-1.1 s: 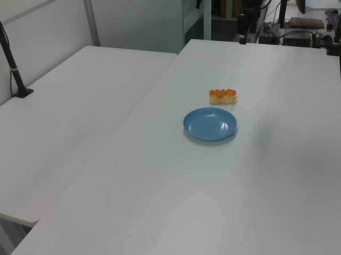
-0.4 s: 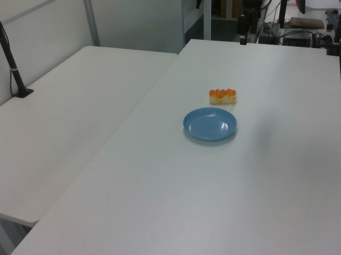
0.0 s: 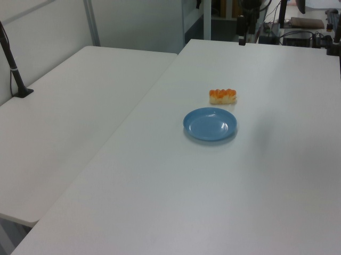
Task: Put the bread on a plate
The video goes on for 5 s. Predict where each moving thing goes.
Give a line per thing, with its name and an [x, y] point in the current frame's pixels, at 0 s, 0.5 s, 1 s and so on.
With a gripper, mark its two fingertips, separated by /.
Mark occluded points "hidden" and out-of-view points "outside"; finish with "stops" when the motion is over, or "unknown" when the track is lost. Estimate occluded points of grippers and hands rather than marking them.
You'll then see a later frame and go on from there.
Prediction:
orange-topped bread roll: [223, 97] [223, 97] [223, 97] [223, 97] [223, 97] [223, 96] [222, 91] [215, 104] [209, 117] [208, 122] [208, 122]
gripper: [252, 34]/[243, 45] [246, 37]/[238, 47] [232, 60]/[224, 70] [228, 80]/[224, 91] [226, 86]/[224, 97] [223, 94]/[220, 102] [223, 90]/[218, 96] [215, 101]/[209, 108] [210, 114]/[204, 122] [210, 115]/[202, 126] [221, 80]/[211, 92]

